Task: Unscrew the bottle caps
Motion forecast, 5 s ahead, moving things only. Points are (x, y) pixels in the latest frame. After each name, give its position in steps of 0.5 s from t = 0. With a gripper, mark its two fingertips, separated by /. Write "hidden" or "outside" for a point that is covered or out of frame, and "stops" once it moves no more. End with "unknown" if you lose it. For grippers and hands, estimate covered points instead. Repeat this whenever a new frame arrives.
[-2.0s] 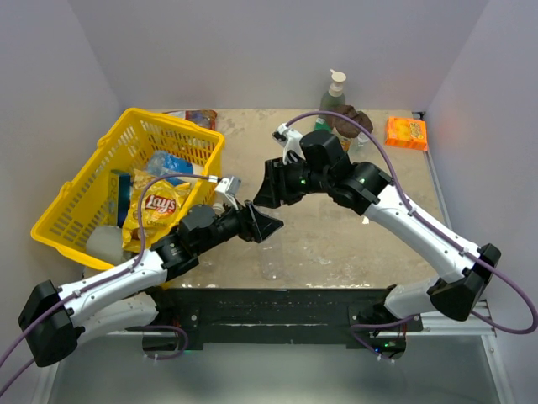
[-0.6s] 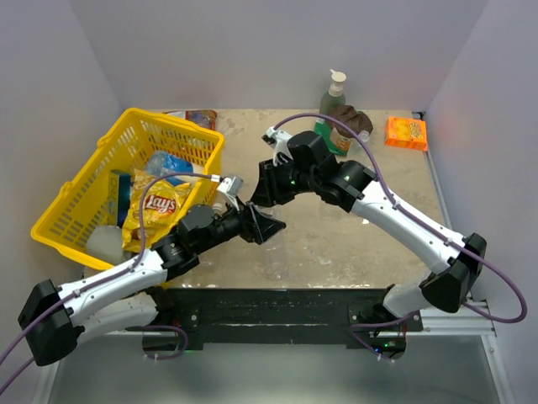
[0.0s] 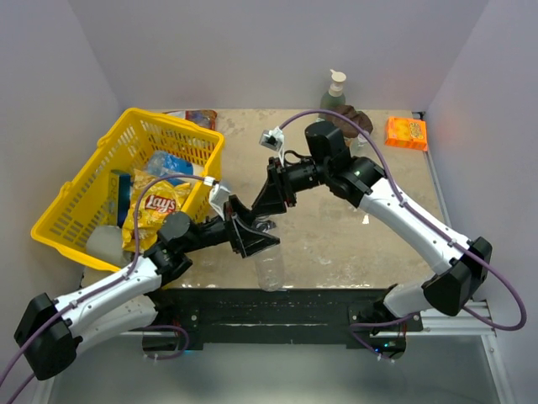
clear plastic bottle: (267, 252) (266, 246) (266, 242) (266, 239) (267, 241) (269, 243) (271, 243) (271, 243) (272, 247) (267, 247) (260, 245)
robot's left gripper: (275, 224)/(279, 238) (273, 220)/(280, 232) (266, 215)/(278, 221) (266, 216)/(279, 220) (268, 216)/(281, 221) (269, 217)/(282, 222) (271, 218)/(284, 223) (271, 217)/(283, 223) (275, 219)/(284, 229) (277, 219)/(285, 231) (259, 218)/(270, 225)
robot's right gripper: (251, 213)/(252, 208) (259, 194)/(267, 181) (264, 184)/(276, 180) (260, 193)/(268, 190) (257, 198)/(266, 195) (256, 197)/(265, 195) (250, 199)/(260, 196) (249, 200)/(257, 196) (252, 203)/(256, 198) (260, 196)/(262, 192) (275, 162)/(281, 157)

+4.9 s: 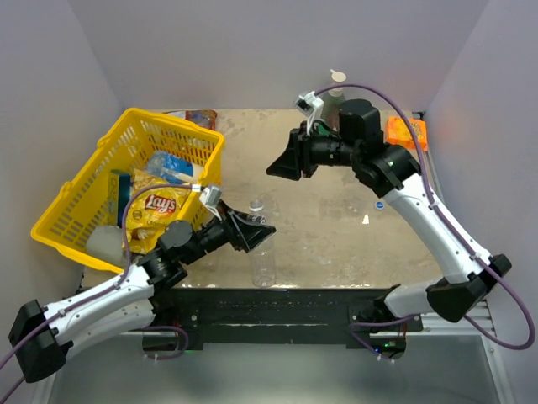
clear plastic bottle: (261, 246) (251, 243) (249, 241) (248, 240) (247, 236) (246, 233) (246, 233) (256, 239) (263, 245) stops
robot's left gripper: (264, 218)/(274, 227) (249, 218)/(263, 222) (245, 216)/(260, 219) (243, 216)/(258, 218) (239, 212)/(254, 213) (238, 208)/(254, 208) (240, 207)/(255, 208) (251, 213)/(265, 218) (273, 223)/(282, 234) stops
robot's right gripper: (268, 169)/(273, 164) (289, 173)/(297, 170) (299, 176)/(307, 175) (307, 183)/(315, 183) (311, 181)/(319, 181) (311, 173)/(320, 174) (307, 169)/(323, 169) (299, 163)/(317, 163) (273, 157)/(285, 151) (263, 208)/(270, 202) (267, 211)/(268, 210)

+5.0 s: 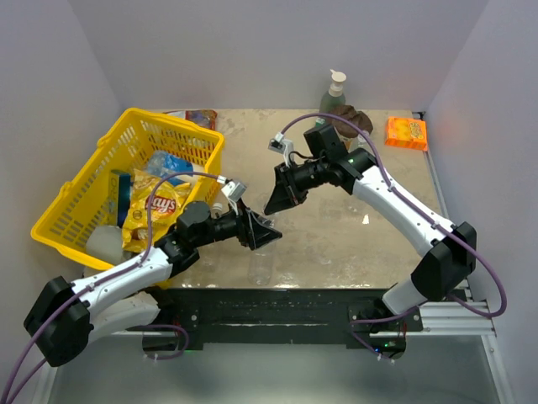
clear plastic bottle: (265, 246) (274, 216) (284, 171) (286, 160) (280, 159) stops
clear plastic bottle: (211, 239) (211, 239) (211, 239) (211, 239) (211, 239) (211, 239) (211, 239) (211, 239) (211, 239) (214, 237) (237, 234)
robot's left gripper: (271, 222)/(281, 232) (259, 213)/(276, 225) (248, 208)/(267, 218) (251, 206)/(272, 216) (251, 206)/(272, 216) (247, 206)/(269, 215) (237, 210)/(263, 217) (208, 234)/(236, 241) (196, 246)/(223, 253) (200, 244)/(223, 250) (209, 246)/(227, 252)
robot's right gripper: (267, 211)/(268, 210) (278, 187)/(283, 184) (295, 139)/(302, 137) (286, 141)/(292, 138) (277, 143)/(283, 139) (272, 147)/(288, 138) (264, 136)/(288, 125) (270, 122)/(297, 113) (268, 128)/(293, 121) (269, 128)/(293, 121) (271, 133)/(295, 125)

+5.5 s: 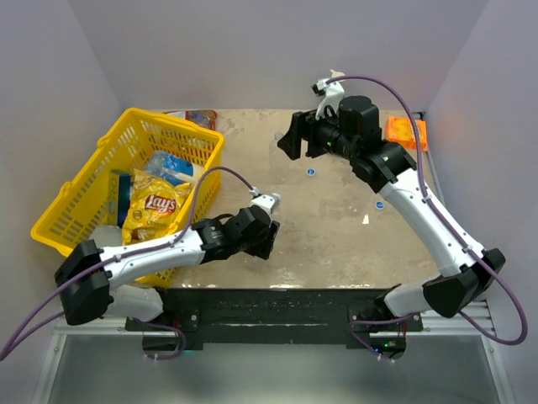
clear plastic bottle: (263, 231) (273, 215) (276, 210) (277, 210) (276, 213) (270, 236) (270, 229) (272, 218) stops
white and blue bottle cap: (276, 199) (280, 179) (280, 172) (278, 172) (276, 173) (269, 193) (268, 187) (267, 177) (266, 173) hidden hidden
robot's left gripper: (253, 238)/(271, 247) (273, 222)/(288, 231) (274, 220)/(288, 229) (275, 219)/(289, 228) (277, 220)/(290, 230) (275, 238)/(283, 252) (272, 227)/(282, 238) (273, 223)/(287, 230) stops
robot's right gripper: (279, 142)/(302, 135) (280, 159)/(299, 155) (277, 163)/(291, 160) (275, 167)/(285, 165) (273, 168)/(278, 167) (267, 193)/(266, 189) (266, 184)/(273, 172) (267, 168)/(279, 163) (264, 173)/(277, 169) (263, 172)/(274, 168) (260, 173)/(272, 169)

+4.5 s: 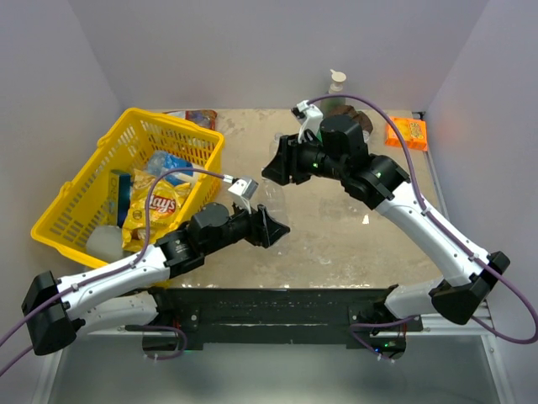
robot's left gripper: (275, 220)/(289, 228) (274, 221)/(288, 228) (275, 222)/(289, 229) (274, 226)/(285, 235) (277, 238)/(283, 251) (275, 232)/(283, 245) (271, 227)/(284, 235) (272, 226)/(285, 234) (275, 226)/(289, 234) stops
robot's right gripper: (263, 172)/(274, 168) (260, 173)/(272, 169) (261, 173)/(269, 171) (255, 179)/(261, 175) (261, 192)/(261, 187) (278, 169)/(283, 160) (268, 168)/(278, 163) (265, 178)/(278, 172) (261, 179)/(273, 174) (258, 178)/(270, 173) (259, 178)/(265, 175)

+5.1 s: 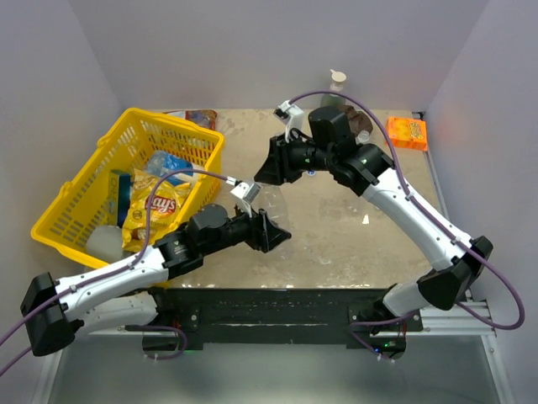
clear plastic bottle: (275, 219) (274, 226) (259, 220) (244, 213) (240, 212) (240, 212) (241, 212) (241, 212) (241, 212) (243, 215) (255, 223)
white and blue bottle cap: hidden (270, 183) hidden hidden hidden hidden hidden hidden hidden hidden (314, 204)
robot's left gripper: (278, 225)/(290, 234) (281, 228)/(287, 241) (279, 232)/(285, 245) (244, 217)/(257, 224) (246, 220)/(259, 226) (243, 219)/(257, 225) (244, 220)/(258, 226) (244, 220)/(258, 226) (243, 220)/(257, 226) (242, 222)/(256, 227) (259, 233)/(270, 243)
robot's right gripper: (256, 178)/(262, 174) (260, 179)/(261, 175) (265, 160)/(265, 156) (299, 198)/(305, 195) (306, 212)/(314, 210) (310, 218)/(318, 217) (309, 212)/(318, 212) (310, 209)/(319, 209) (306, 209)/(323, 209) (307, 209)/(325, 207) (286, 182)/(306, 176)

